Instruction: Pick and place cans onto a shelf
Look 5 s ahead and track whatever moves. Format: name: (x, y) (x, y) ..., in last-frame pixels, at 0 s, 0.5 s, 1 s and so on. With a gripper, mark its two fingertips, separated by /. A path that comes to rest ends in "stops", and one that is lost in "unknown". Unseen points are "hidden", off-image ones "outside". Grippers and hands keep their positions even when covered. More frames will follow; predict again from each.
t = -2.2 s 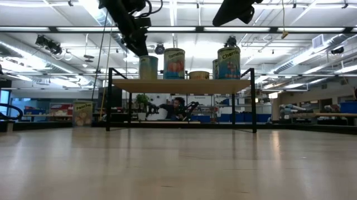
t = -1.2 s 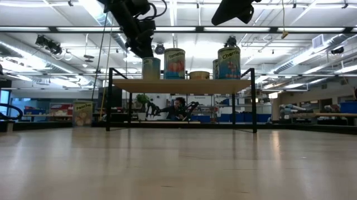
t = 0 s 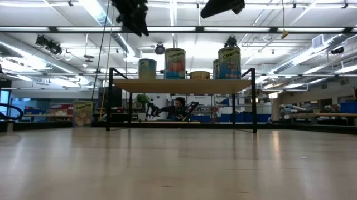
robot's left gripper: (140, 37)/(147, 37) (123, 31)/(130, 30) (95, 56)/(105, 57) (92, 84)/(105, 85) (88, 91)/(105, 93) (80, 95)/(97, 95) (79, 99)/(95, 98) (77, 103)/(92, 103) (75, 99)/(92, 100) (71, 97)/(88, 100) (73, 94)/(90, 98)
robot's right gripper: (204, 18)/(204, 18) (206, 29)/(206, 29) (208, 31)/(208, 31) (211, 23)/(211, 23) (213, 28)/(213, 28) (216, 39)/(216, 39) (219, 48)/(219, 48) stops

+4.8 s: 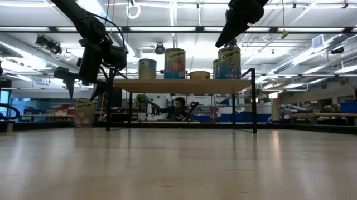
peaches can: (84, 113) (87, 114) (87, 114) (87, 114) (87, 114) (85, 114) (83, 114) (82, 114) (85, 110) (94, 89) (101, 47)
robot's left gripper: (72, 97)/(90, 101) (73, 94)/(90, 98) (83, 98)/(95, 100) (81, 101)/(98, 103) (76, 98)/(97, 100) (77, 99)/(97, 101) (75, 102)/(95, 104) (73, 102)/(93, 104) (75, 100)/(93, 102) (84, 82)/(101, 80) (90, 39)/(107, 37)
robot's right gripper: (217, 47)/(217, 47) (217, 47)/(217, 47) (217, 47)/(217, 47) (216, 47)/(216, 47) (215, 48)/(215, 48) (218, 61)/(218, 61) (216, 60)/(216, 60) (216, 59)/(215, 59) (216, 59)/(216, 59) (217, 60)/(217, 60) (215, 58)/(215, 58)

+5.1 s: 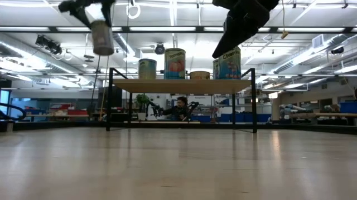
peaches can: (102, 38) (123, 12) (132, 35) (141, 57) (142, 61) (143, 63) stops
robot's left gripper: (93, 31)/(110, 29) (110, 6)/outside (130, 25)/(149, 23) (129, 45)/(149, 45) (130, 48)/(150, 48) (132, 52)/(151, 54) (131, 52)/(152, 54) (134, 30)/(154, 32) (142, 13)/(150, 9) outside (111, 16)/(110, 14)
robot's right gripper: (214, 57)/(214, 57) (215, 26)/(215, 26) (229, 21)/(229, 22) (239, 23)/(239, 23) (248, 25)/(248, 25) (247, 24)/(247, 24) (247, 24)/(247, 24) (246, 25)/(246, 25) (209, 0)/(208, 1) outside (239, 15)/(239, 15)

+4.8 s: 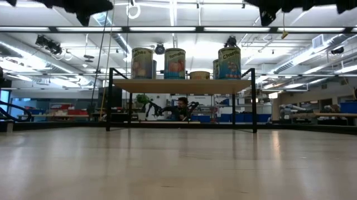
robot's left gripper: (111, 8)/(111, 6) (103, 36)/(103, 34) (92, 42)/(91, 41) (91, 46)/(90, 44) (91, 48)/(90, 47) (91, 48)/(90, 47) (91, 49)/(90, 48) (91, 49)/(90, 48) (90, 48)/(88, 47) stops
robot's right gripper: outside (249, 25)/(249, 25) (273, 32)/(272, 33) (275, 43)/(274, 44) (272, 44)/(272, 44) (276, 39)/(276, 39) (281, 45)/(281, 45) (279, 53)/(278, 53) stops

